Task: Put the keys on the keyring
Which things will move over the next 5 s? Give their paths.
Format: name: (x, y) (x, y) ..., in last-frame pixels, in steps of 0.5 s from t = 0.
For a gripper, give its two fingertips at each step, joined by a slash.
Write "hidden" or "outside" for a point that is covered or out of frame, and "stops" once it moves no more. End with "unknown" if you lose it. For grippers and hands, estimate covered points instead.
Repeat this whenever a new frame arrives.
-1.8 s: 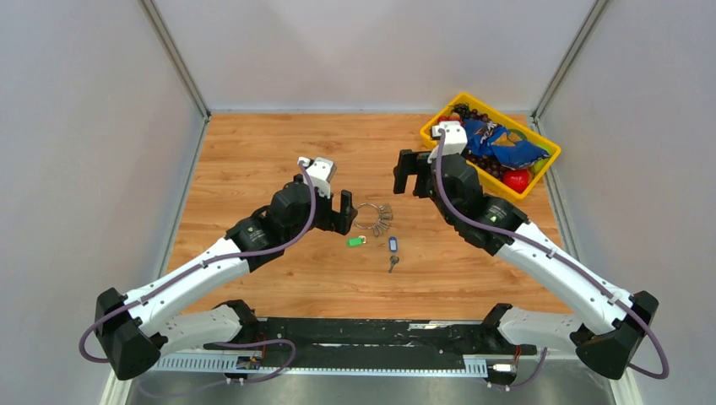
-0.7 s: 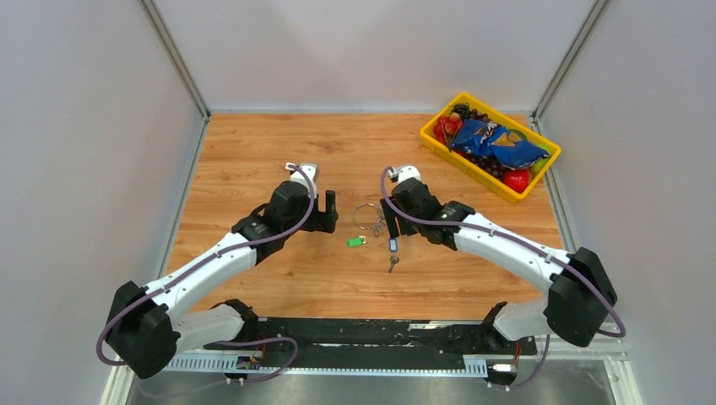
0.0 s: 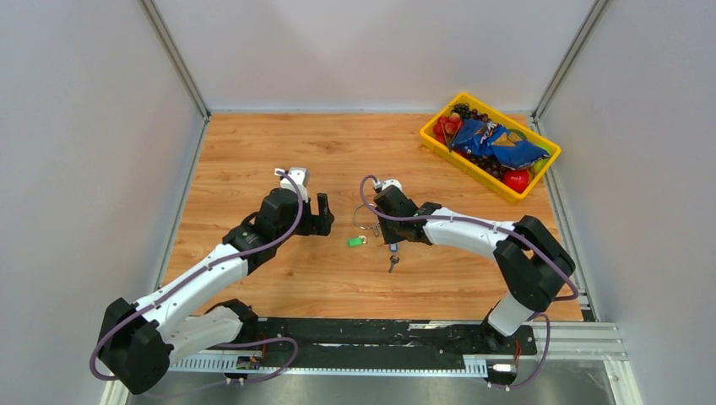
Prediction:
large metal keyring with clips: (374, 218) (373, 218) (373, 218) (373, 217) (373, 217) (373, 220) (371, 222) (362, 225) (360, 229) (357, 231) (353, 236)
robot's left gripper: (303, 213)/(332, 216) (303, 213)/(332, 215) (303, 212)/(331, 215) (302, 212)/(331, 214) (302, 211)/(331, 214) (303, 211)/(332, 214) (318, 208)/(344, 215) (329, 203)/(351, 217) (348, 212)/(365, 235) (348, 209)/(366, 235) (351, 207)/(367, 234)
robot's right gripper: (386, 236)/(390, 235) (383, 238)/(388, 237) (380, 233)/(385, 232) (381, 232)/(384, 230) (382, 231)/(383, 230) (382, 229)/(382, 229) (374, 217)/(374, 217) (373, 216)/(373, 216) (368, 219)/(368, 219) (365, 228)/(365, 228) (358, 232)/(358, 232)

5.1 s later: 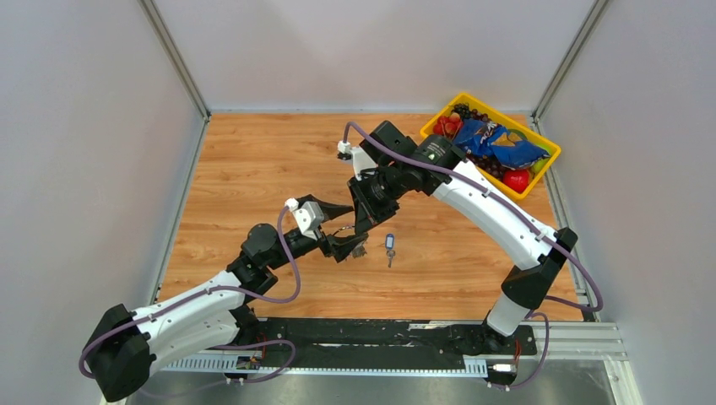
large metal keyring with clips: (351, 237) (350, 236) (351, 234) (350, 233) (348, 228) (346, 229) (345, 228) (344, 228) (342, 228) (337, 229) (335, 229)
robot's left gripper: (353, 208)/(367, 233) (364, 227)/(364, 227) (361, 228)/(361, 228) (358, 223)/(358, 223) (355, 210)/(355, 210) (353, 212)/(353, 212) (352, 211)/(352, 211) (351, 210)/(351, 210) (349, 212)/(349, 212) (344, 215)/(352, 224) (341, 214)/(351, 225)
robot's right gripper: (358, 232)/(358, 232) (358, 232)/(358, 232) (355, 232)/(358, 230) (354, 216)/(367, 207) (354, 206)/(365, 196) (341, 204)/(350, 196) (342, 203)/(347, 199) (341, 202)/(342, 201) (339, 203)/(339, 203) (338, 207)/(338, 207) (340, 209)/(340, 209)

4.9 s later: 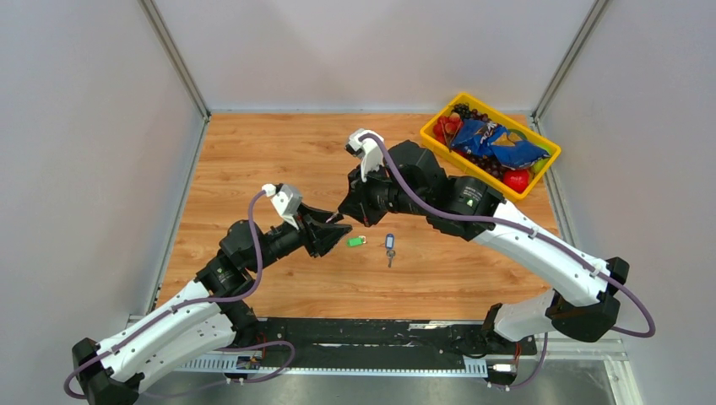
robot's left gripper: (342, 215)/(351, 225) (339, 210)/(349, 223) (343, 211)/(349, 218) (348, 215)/(348, 215) (342, 209)/(350, 220) (338, 208)/(347, 218) (332, 207)/(341, 219) (331, 209)/(340, 222) (329, 206)/(339, 218) (333, 207)/(340, 216) (339, 212)/(339, 212)

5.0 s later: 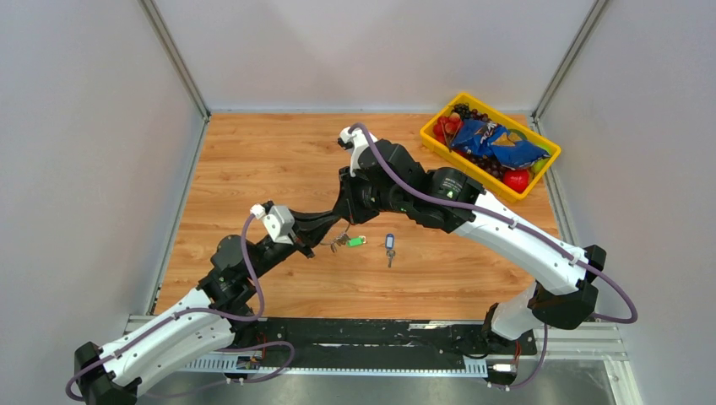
large metal keyring with clips: (337, 233) (332, 230) (327, 230) (331, 231) (322, 226) (312, 222) (308, 222) stops
robot's left gripper: (339, 212)/(339, 212) (337, 210)/(339, 212) (333, 209)/(339, 215) (337, 212)/(337, 212) (332, 209)/(332, 209) (319, 205)/(319, 205) (314, 203)/(314, 203) stops
robot's right gripper: (335, 211)/(335, 211) (334, 210)/(334, 210) (330, 212)/(330, 212) (329, 210)/(329, 210) (329, 213)/(337, 209) (362, 219)/(379, 213) (392, 239)/(405, 237) (387, 241)/(395, 240) (386, 248)/(393, 246) stops

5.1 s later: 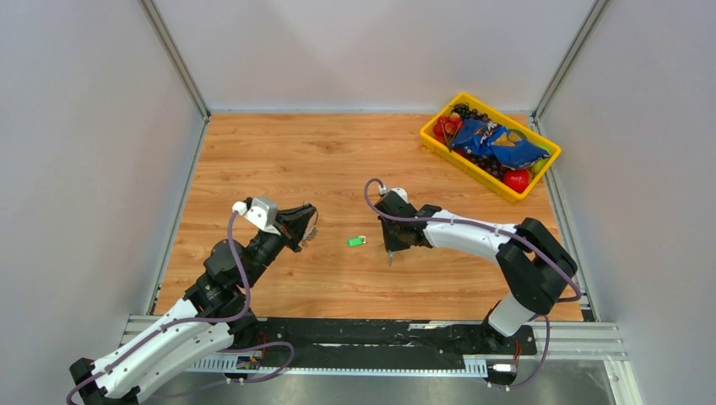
large metal keyring with clips: (307, 224) (312, 227) (320, 229) (322, 232) (321, 234) (321, 235) (322, 236) stops
key with blue tag: (389, 248) (373, 241) (355, 243) (337, 233) (326, 233) (317, 236) stops
robot's left gripper: (313, 206)/(313, 206) (319, 210)/(319, 210) (328, 215)/(328, 215) (329, 215)/(329, 215) (329, 218)/(329, 218) (327, 217)/(327, 217) (328, 220)/(328, 220) (328, 221)/(328, 221) stops
robot's right gripper: (390, 247)/(390, 247) (374, 233)/(374, 233) (357, 237)/(357, 237) (341, 226)/(341, 226) (328, 225)/(328, 225) (323, 227)/(323, 227) (321, 227)/(321, 227) (319, 227)/(319, 227) (318, 227)/(318, 227) (317, 227)/(317, 227) (320, 220)/(320, 220)

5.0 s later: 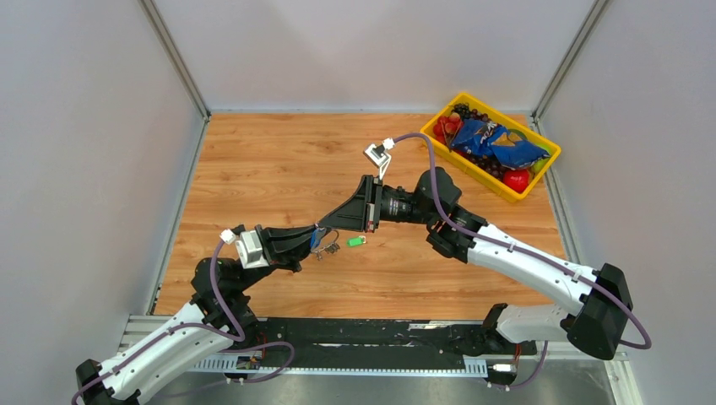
large metal keyring with clips: (326, 241) (330, 244) (330, 242) (330, 239) (331, 239) (330, 243) (332, 241) (335, 242) (348, 236) (370, 210) (365, 200)
key with blue tag: (315, 237) (326, 246) (326, 241) (325, 238) (324, 239) (322, 239) (308, 230) (318, 233) (341, 244) hidden hidden
robot's left gripper: (330, 226)/(330, 226) (337, 232)/(337, 232) (335, 227)/(335, 227) (335, 223)/(335, 223) (335, 222)/(336, 223) (334, 222)/(334, 224) (306, 205)/(310, 213) (275, 214)/(280, 210) (276, 218)/(284, 214) (277, 216)/(289, 214) (283, 216)/(297, 215)
robot's right gripper: (320, 220)/(320, 220) (326, 218)/(327, 216) (351, 217)/(355, 207) (353, 230)/(361, 212) (338, 254)/(343, 231) (336, 241)/(336, 240) (343, 236)/(343, 236) (351, 242)/(351, 242) (349, 233)/(349, 233) (392, 197)/(392, 197) (377, 201)/(377, 201)

